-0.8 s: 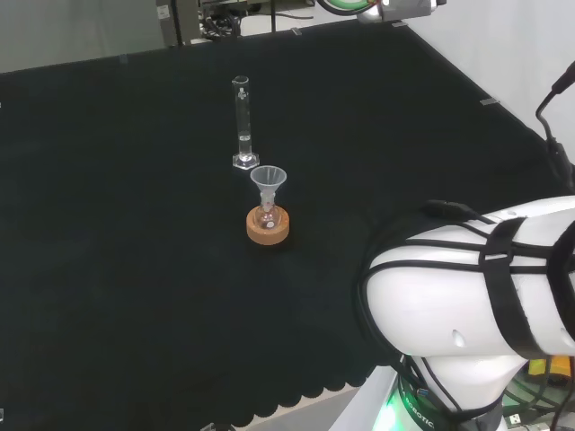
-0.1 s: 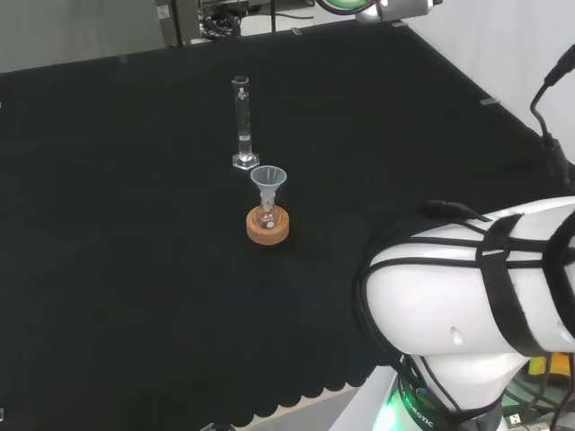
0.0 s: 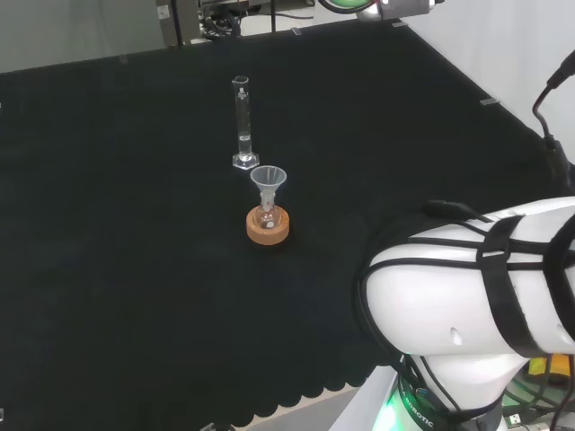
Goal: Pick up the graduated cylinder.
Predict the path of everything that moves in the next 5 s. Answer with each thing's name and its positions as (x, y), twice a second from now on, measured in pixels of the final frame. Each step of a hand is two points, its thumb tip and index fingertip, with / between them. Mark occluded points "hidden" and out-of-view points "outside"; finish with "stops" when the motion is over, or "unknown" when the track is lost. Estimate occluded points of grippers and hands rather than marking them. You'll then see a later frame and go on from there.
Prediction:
robot hand: outside outside outside (287, 50)/(294, 16) (290, 69)/(294, 33) (266, 93)/(267, 58) (259, 111)/(259, 74) (251, 118)/(246, 81) (244, 123)/(240, 87) (243, 127)/(238, 92) (240, 128)/(236, 93)

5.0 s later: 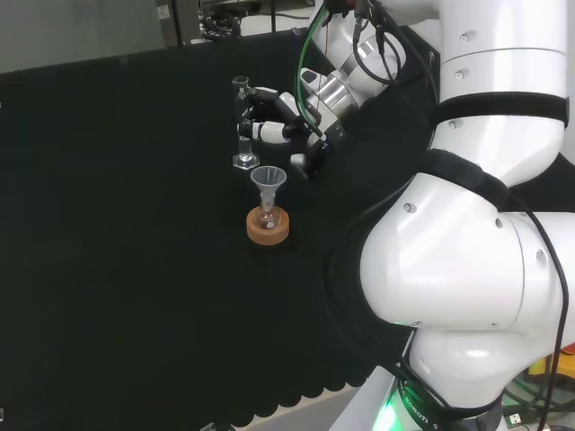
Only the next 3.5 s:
clear graduated cylinder: (243, 124) (243, 124) (243, 124) (244, 124) (244, 125) (245, 125) (247, 116) (259, 101)
robot hand: (240, 128)/(236, 93) (236, 129)/(234, 95) (234, 130)/(231, 99) (234, 130)/(230, 105) (234, 129)/(230, 110) (233, 128)/(230, 115) (234, 119)/(232, 110) (247, 106)/(244, 96)

